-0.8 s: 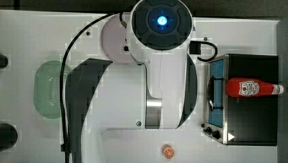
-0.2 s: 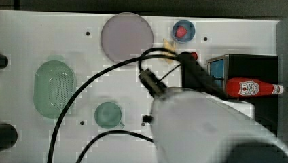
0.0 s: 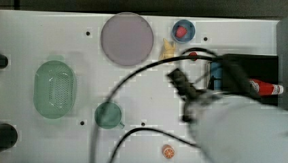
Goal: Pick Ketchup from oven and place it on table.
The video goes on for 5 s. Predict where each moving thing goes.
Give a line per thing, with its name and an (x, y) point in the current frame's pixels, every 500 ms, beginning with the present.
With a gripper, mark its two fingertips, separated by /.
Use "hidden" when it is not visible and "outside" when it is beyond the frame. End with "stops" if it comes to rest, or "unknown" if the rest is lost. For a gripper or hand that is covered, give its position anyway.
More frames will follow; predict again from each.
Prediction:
red ketchup bottle: (252, 88) (252, 88) (252, 88) (252, 88) (252, 88) (254, 87) (261, 86) (241, 81) (169, 67) hidden hidden
gripper: (201, 114)/(179, 82) (250, 104)/(243, 74) (274, 109)/(272, 82) (261, 100)/(260, 76) (252, 100)/(251, 77) (252, 96)/(252, 79) (257, 98)/(256, 80) (246, 89)/(239, 68) (164, 74)/(150, 58) (142, 92)/(130, 81) (159, 97)/(150, 86)

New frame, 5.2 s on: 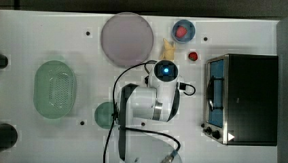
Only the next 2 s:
gripper: (161, 99)/(153, 88) (160, 103)/(148, 89) (156, 85)/(142, 68) (163, 55)/(141, 30) (161, 74)/(138, 50)

